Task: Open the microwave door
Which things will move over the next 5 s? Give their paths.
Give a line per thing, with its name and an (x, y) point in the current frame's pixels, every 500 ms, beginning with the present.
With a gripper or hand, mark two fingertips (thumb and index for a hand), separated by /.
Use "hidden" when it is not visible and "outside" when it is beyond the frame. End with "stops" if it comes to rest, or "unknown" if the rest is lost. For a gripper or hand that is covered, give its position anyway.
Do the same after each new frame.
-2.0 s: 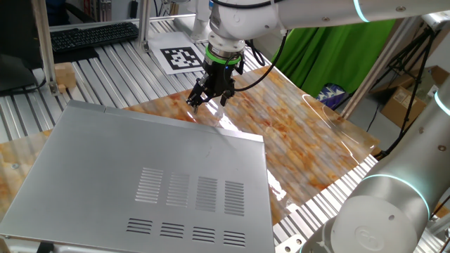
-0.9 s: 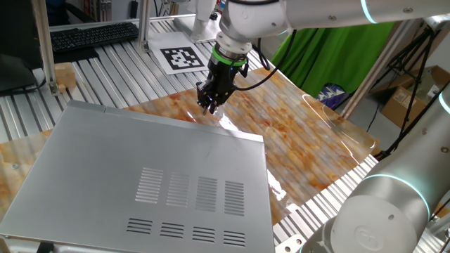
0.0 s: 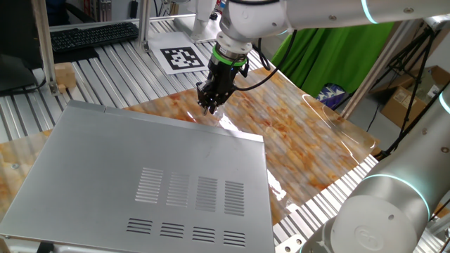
human hand: outside outside (76, 20)/(89, 18) outside outside (84, 14)/(94, 10) outside outside outside outside outside
gripper: (204, 113)/(209, 112) (204, 113)/(209, 112) (204, 114)/(210, 113) (204, 113)/(208, 113) (206, 113)/(206, 113) (201, 113)/(201, 113) (191, 116)/(191, 116) (181, 119)/(181, 119) (173, 117)/(173, 117) stops

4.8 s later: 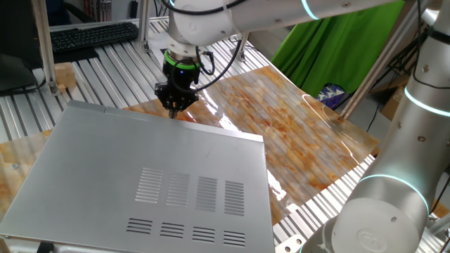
gripper: (171, 117)/(171, 117) (171, 117)/(171, 117) (171, 117)/(171, 117) (172, 117)/(172, 117) (163, 120)/(163, 120) (154, 119)/(156, 120) (141, 115)/(155, 116) (131, 114)/(151, 116) (122, 115)/(145, 118) (120, 114)/(143, 118) (123, 116)/(141, 117)

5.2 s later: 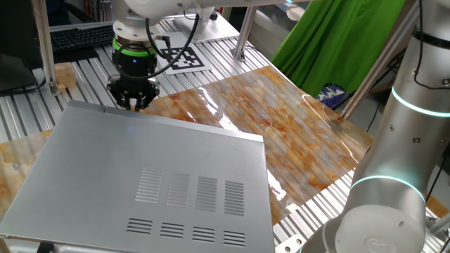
gripper: (129, 117)/(135, 117) (132, 117)/(132, 117) (130, 117)/(132, 117) (117, 117)/(132, 118) (115, 122)/(131, 124) (114, 123)/(130, 125) (115, 123)/(127, 124) (117, 123)/(122, 124) (117, 123)/(122, 124) (117, 122)/(122, 123) (120, 117)/(124, 118)

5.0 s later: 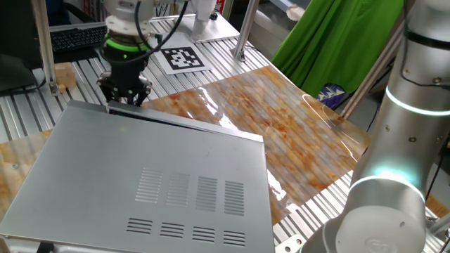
gripper: (121, 116)/(125, 117) (125, 110)/(129, 111) (125, 110)/(130, 111) (125, 107)/(131, 107) (121, 101)/(135, 101) (118, 98)/(141, 99) (121, 94)/(143, 95) (131, 91)/(146, 90) (154, 89)/(156, 89) (166, 86)/(166, 86) (166, 86)/(166, 86)

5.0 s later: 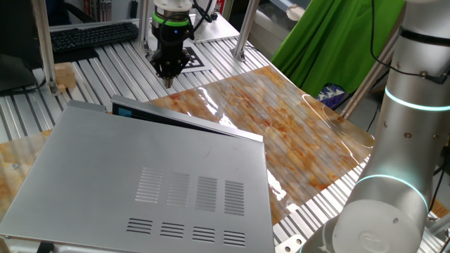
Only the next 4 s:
gripper: (166, 87)/(166, 87) (166, 87)/(166, 87) (166, 87)/(166, 87) (167, 87)/(167, 87) (185, 89)/(185, 89) (205, 94)/(205, 94) (209, 94)/(209, 94) (210, 96)/(210, 96) (209, 98)/(209, 98)

